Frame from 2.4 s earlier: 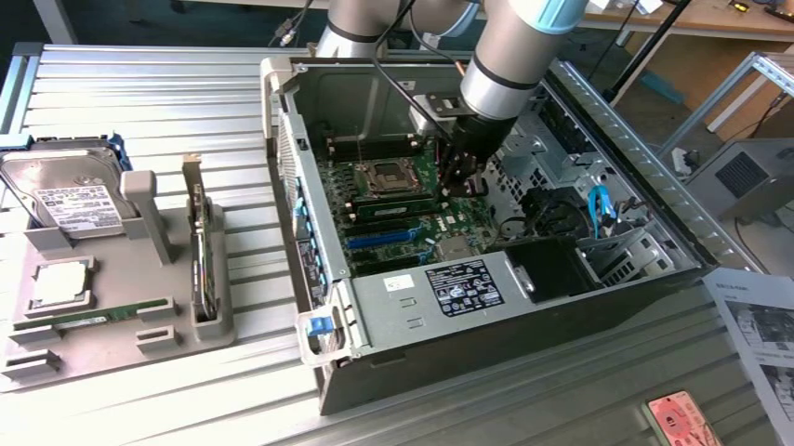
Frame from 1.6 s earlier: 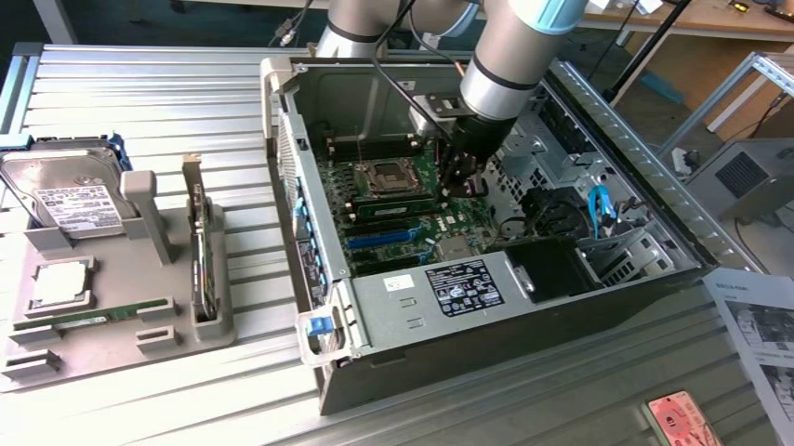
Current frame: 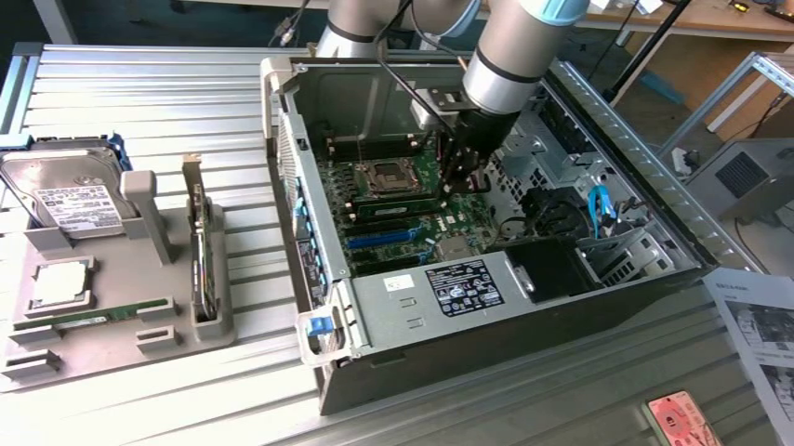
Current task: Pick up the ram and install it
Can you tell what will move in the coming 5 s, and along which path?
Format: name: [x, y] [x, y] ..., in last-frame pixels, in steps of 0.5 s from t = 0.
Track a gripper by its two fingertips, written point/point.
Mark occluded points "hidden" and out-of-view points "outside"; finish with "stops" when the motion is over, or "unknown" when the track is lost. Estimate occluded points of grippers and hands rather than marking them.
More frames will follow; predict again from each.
gripper: [443, 194]/[443, 194] [445, 189]/[445, 189] [445, 187]/[446, 188] [447, 185]/[447, 185] [447, 185]/[447, 185] [447, 185]/[447, 185] [443, 185]/[443, 185] [437, 186]/[437, 187] [425, 188]/[426, 188] [419, 189]/[419, 189] [409, 190]/[409, 191]

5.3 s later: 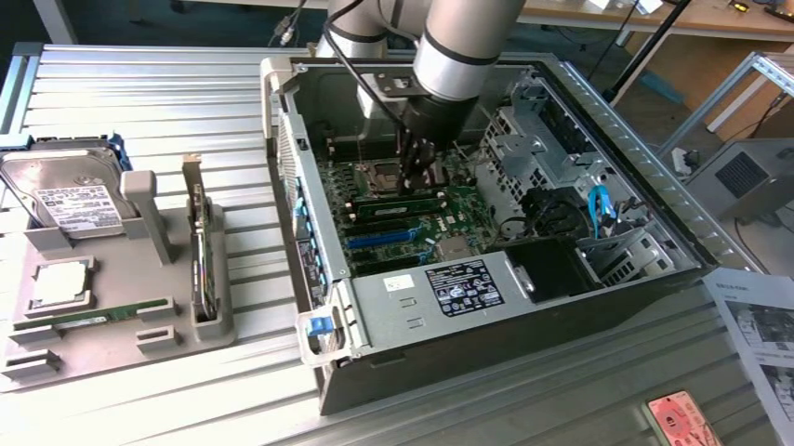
gripper: [405, 191]/[405, 191] [400, 192]/[400, 192] [399, 192]/[399, 192] [397, 192]/[397, 192] [395, 195]/[395, 195] [395, 197]/[395, 197] [394, 199]/[394, 200] stops

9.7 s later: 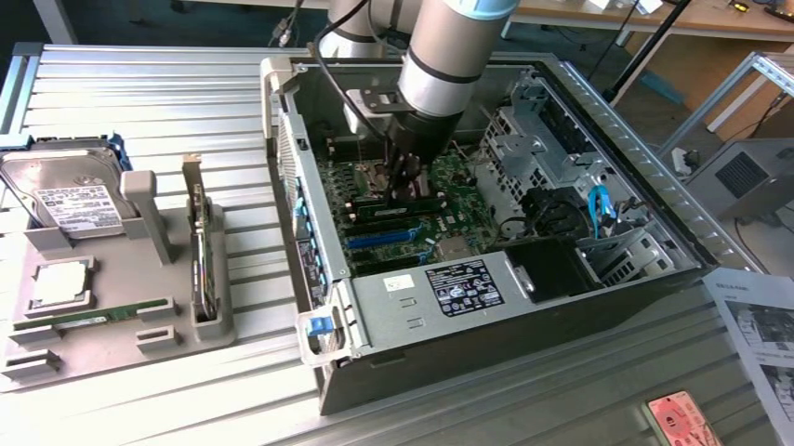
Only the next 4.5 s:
gripper: [393, 201]/[393, 202] [393, 201]/[393, 202] [386, 202]/[386, 203] [378, 203]/[378, 204] [373, 204]/[373, 204] stops

